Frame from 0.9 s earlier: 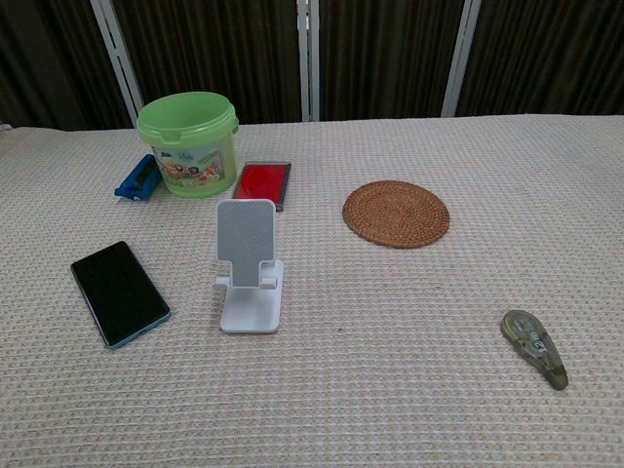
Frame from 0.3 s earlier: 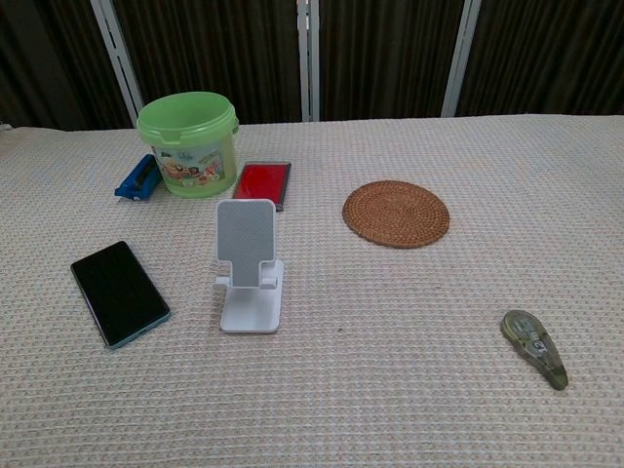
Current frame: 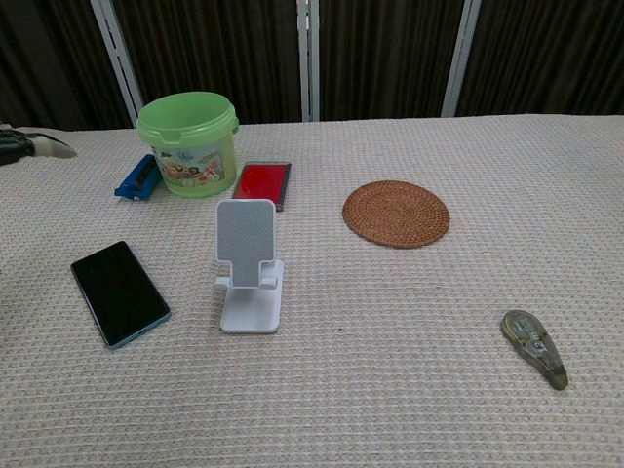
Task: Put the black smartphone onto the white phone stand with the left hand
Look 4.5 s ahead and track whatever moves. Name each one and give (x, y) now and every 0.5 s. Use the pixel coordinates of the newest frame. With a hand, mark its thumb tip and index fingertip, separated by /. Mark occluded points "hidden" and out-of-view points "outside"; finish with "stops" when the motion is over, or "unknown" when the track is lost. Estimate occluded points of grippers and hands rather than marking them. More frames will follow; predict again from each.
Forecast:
black smartphone: (120, 293) (120, 293) (120, 293) (116, 261) (143, 194) (215, 157) (240, 180) (249, 198) (251, 211) (251, 213)
left robot hand: (0, 219)/(75, 154) (82, 307)/(162, 244) (92, 321)/(164, 270) (94, 295)/(156, 246) (117, 224)/(182, 187) (183, 190)/(265, 176) (205, 210)/(288, 206) (214, 226)/(295, 225) (214, 238)/(305, 237) (207, 235)/(333, 233)

